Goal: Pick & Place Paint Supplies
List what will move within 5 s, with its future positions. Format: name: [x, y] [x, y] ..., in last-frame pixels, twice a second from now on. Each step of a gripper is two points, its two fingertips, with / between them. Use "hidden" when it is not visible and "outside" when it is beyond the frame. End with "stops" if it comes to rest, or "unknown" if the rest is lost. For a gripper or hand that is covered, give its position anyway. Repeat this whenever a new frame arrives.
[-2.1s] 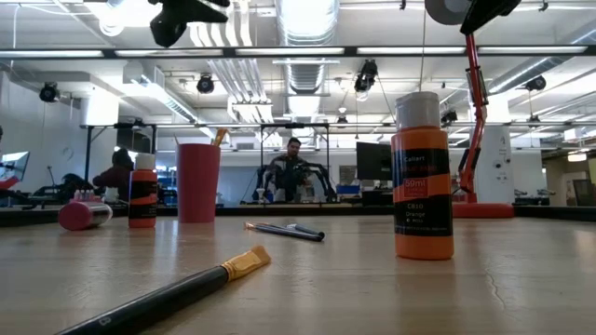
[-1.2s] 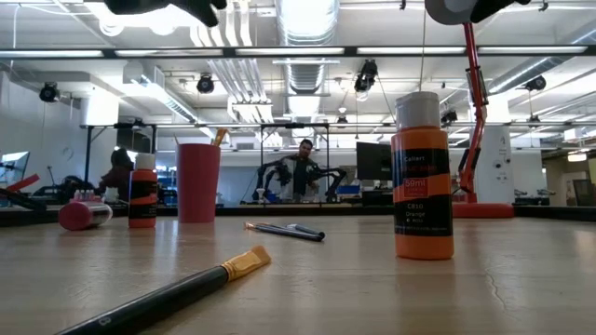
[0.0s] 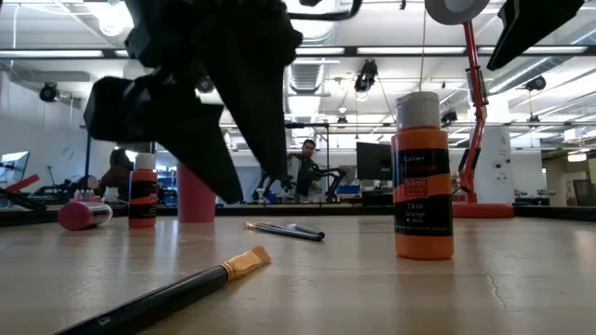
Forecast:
large flat black paintbrush: [166, 297] [165, 297] [163, 297] [172, 194] [181, 92] [194, 30] [210, 33] [210, 52] [209, 72] [209, 97] [206, 121]
robot's left gripper: [236, 193]/[279, 168] [241, 246]/[287, 229] [248, 258]/[285, 247] [274, 253]/[276, 252] [292, 140]/[292, 140] outside outside [231, 13]/[231, 13] [220, 25]/[220, 25] [220, 45]/[220, 45] [213, 75]/[213, 75]
robot's right gripper: [496, 68]/[491, 70] [490, 53]/[486, 56] [488, 53]/[486, 55] [488, 53]/[486, 55] [488, 53]/[486, 55] [487, 51]/[485, 55] [480, 43]/[479, 47] [475, 31]/[475, 33] stops

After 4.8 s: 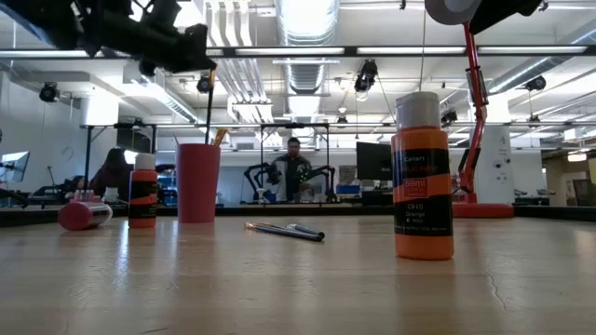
large flat black paintbrush: [209, 112] [202, 136] [198, 154] [197, 168] stops
robot's left gripper: [214, 65]/[214, 65] [208, 93]/[208, 93] [206, 106]/[206, 106] [204, 121]/[205, 121] [212, 109]/[214, 108] [232, 47]/[235, 41] outside outside [225, 37]/[223, 29] [167, 92]/[168, 86] [117, 100]/[122, 102]

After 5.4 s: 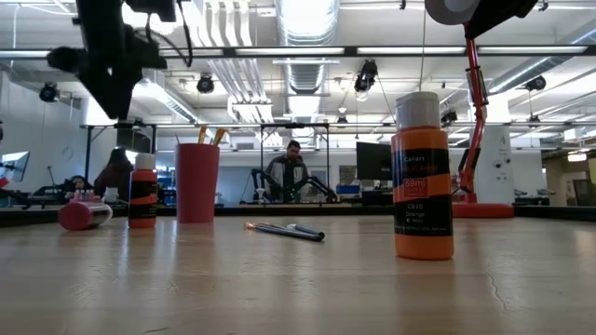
pink paint bottle: [85, 215] [85, 215] [85, 215] [85, 215] [92, 215] [84, 214] [96, 158] [177, 81] [272, 16] [349, 15] [399, 25]
red-orange paint bottle: [143, 193] [143, 193] [143, 193] [143, 193] [156, 193] stops
robot's left gripper: [112, 119]/[121, 119] [81, 162]/[94, 163] [82, 175]/[103, 174] [78, 185]/[110, 182] [65, 225]/[101, 222] [56, 231]/[81, 230] [77, 179]/[90, 179] [184, 78]/[192, 72] [280, 31]/[284, 22] [356, 29]/[360, 19] [406, 40]/[409, 30]
robot's right gripper: [470, 33]/[469, 38] [480, 35]/[478, 40] [482, 37]/[478, 40] [486, 39]/[480, 44] [486, 38]/[479, 45] [486, 38]/[480, 45] [486, 40]/[482, 44] [484, 39]/[481, 42] outside outside outside

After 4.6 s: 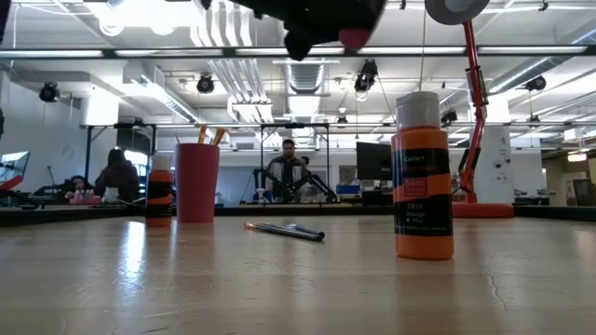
pink paint bottle: [364, 15] [402, 20] [414, 4] [416, 2] [411, 7] [410, 9] [413, 11] [443, 8] [531, 7] hidden hidden
robot's left gripper: [368, 31]/[372, 21] [412, 31]/[415, 22] [421, 6]/outside [423, 2]/outside [415, 18]/[417, 9] [414, 20]/[416, 11] [413, 20]/[416, 11] [354, 47]/[362, 38] [313, 37]/[322, 32] [294, 43]/[305, 36] [290, 38]/[301, 31]

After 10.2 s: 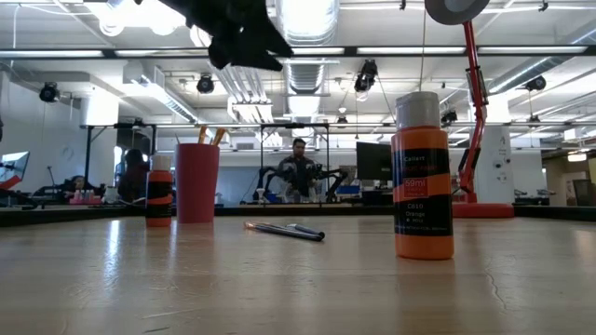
thin black paintbrush: [284, 233] [284, 233] [284, 233] [284, 233] [284, 233] [284, 233] [290, 231] [306, 228] [306, 219] [298, 169] [292, 124]
thin black paintbrush: [282, 229] [282, 229] [282, 229] [282, 229] [282, 229] [282, 229] [288, 228] [304, 225] stops
black pen with clear cap: [305, 230] [305, 230] [305, 230] [305, 230] [305, 230] [305, 230] [325, 227] [375, 221] [379, 217] [362, 216] [362, 216]
robot's left gripper: [281, 67]/[292, 53] [262, 95]/[260, 91] [255, 149]/[239, 154] [251, 170]/[232, 173] [244, 198]/[227, 203] [249, 221]/[231, 228] [246, 229]/[233, 234] [245, 230]/[244, 230] [237, 224]/[237, 224] [249, 166]/[249, 166] [241, 103]/[241, 103]
robot's right gripper: outside [466, 14]/[466, 15] [468, 17]/[469, 18] [470, 24]/[471, 25] [477, 42]/[478, 42] stops

